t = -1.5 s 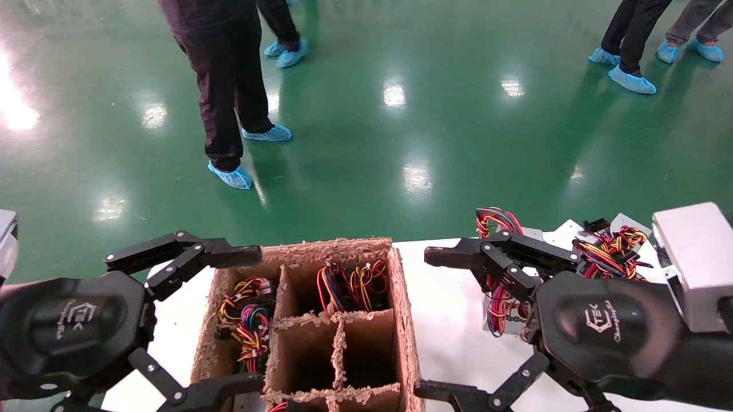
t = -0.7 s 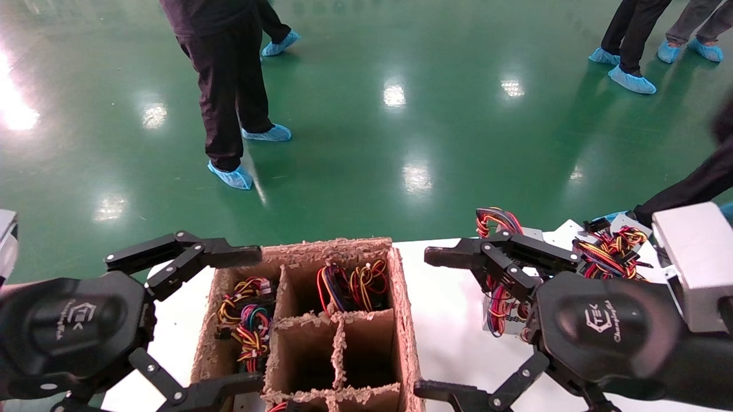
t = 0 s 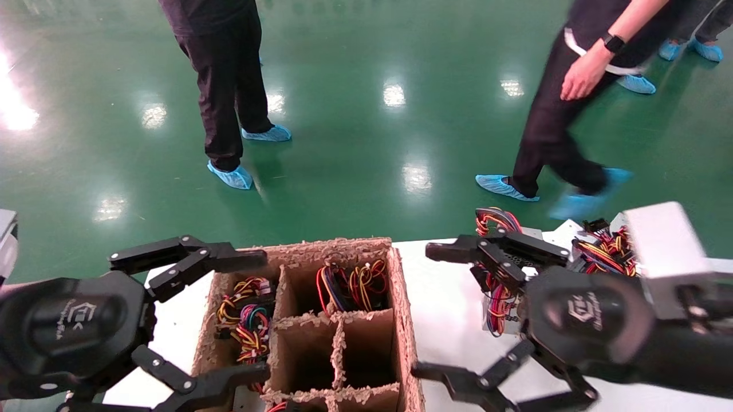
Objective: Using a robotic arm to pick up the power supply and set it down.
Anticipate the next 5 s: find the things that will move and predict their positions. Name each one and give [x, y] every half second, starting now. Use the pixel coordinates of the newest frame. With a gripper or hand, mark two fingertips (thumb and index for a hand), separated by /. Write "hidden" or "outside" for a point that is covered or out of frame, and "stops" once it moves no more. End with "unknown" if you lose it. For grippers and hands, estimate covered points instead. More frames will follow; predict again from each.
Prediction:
grey power supply with coloured cables: [355, 307] [355, 307] [355, 307] [355, 307] [355, 307] [354, 307] [355, 305] [357, 299] [358, 287] [361, 257] [390, 196]
bystander's left hand: [562, 93]/[567, 100] [430, 61]/[435, 69] [297, 30]/[304, 38] [239, 11]/[245, 19] outside outside outside outside outside [183, 22]/[197, 26] [173, 29]/[181, 36]
bystander's right hand: outside outside outside outside [274, 36]/[276, 47] [263, 60]/[263, 72] [258, 57]/[252, 68] [146, 82]/[136, 92] [151, 101]/[144, 111] [150, 100]/[145, 110] [144, 98]/[140, 109]
robot's left gripper: [264, 377]/[263, 264] [277, 351]/[275, 280] [283, 324]/[282, 301] [283, 315]/[283, 309] stops
robot's right gripper: [431, 366]/[439, 278] [384, 329]/[401, 265] [351, 316]/[372, 264] [335, 320]/[357, 272] [331, 321]/[351, 280] [334, 314]/[345, 291] [342, 297]/[346, 291] [348, 270]/[350, 268] [353, 245]/[355, 242] [364, 200]/[365, 198] [414, 91]/[416, 90]

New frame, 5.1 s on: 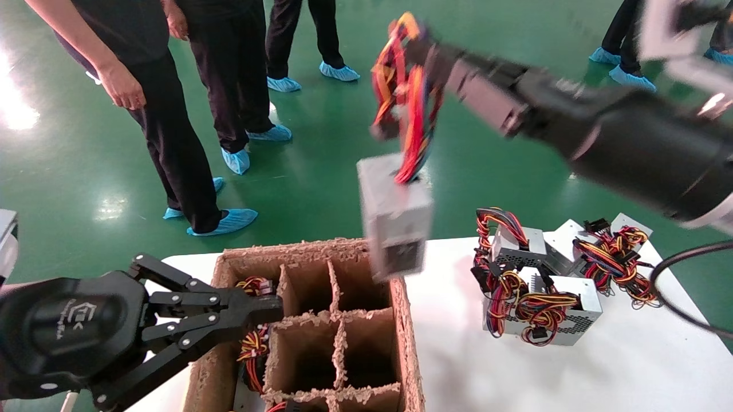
grey power supply with coloured cables: [397, 183] [539, 175] [681, 166] [729, 224] [721, 272] [697, 287] [675, 282] [662, 280] [664, 281] [659, 277] [657, 276]
bystander's left hand: [171, 31]/[178, 39] [171, 31]/[179, 40] [171, 32]/[180, 41] [167, 34]/[178, 43] [167, 35]/[179, 45] [170, 33]/[183, 43] [186, 19]/[198, 27] [195, 10]/[207, 17] outside outside outside
bystander's right hand: [143, 98]/[139, 109] outside outside outside outside outside outside [20, 3]/[60, 8] [22, 1]/[63, 7] [28, 1]/[68, 7] outside
robot's right gripper: [435, 68]/[437, 66] [594, 13]/[597, 12] outside outside outside outside outside outside outside outside [732, 177]/outside

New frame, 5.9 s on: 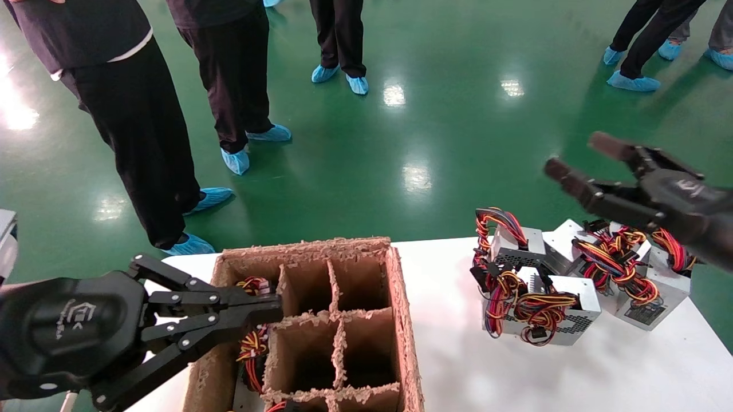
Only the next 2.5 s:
bystander's right hand: outside outside outside [11, 1]/[44, 6] [7, 5]/[31, 11] [3, 10]/[18, 16]
robot's left gripper: [283, 315]/[283, 309] [283, 326]/[282, 300] [276, 352]/[274, 279] [264, 376]/[263, 264] [260, 383]/[260, 260] [260, 383]/[260, 260]
robot's right gripper: [561, 180]/[595, 157] [488, 240]/[512, 191] [447, 369]/[452, 272] [443, 411]/[442, 299] [444, 399]/[445, 291] [444, 395]/[445, 289]

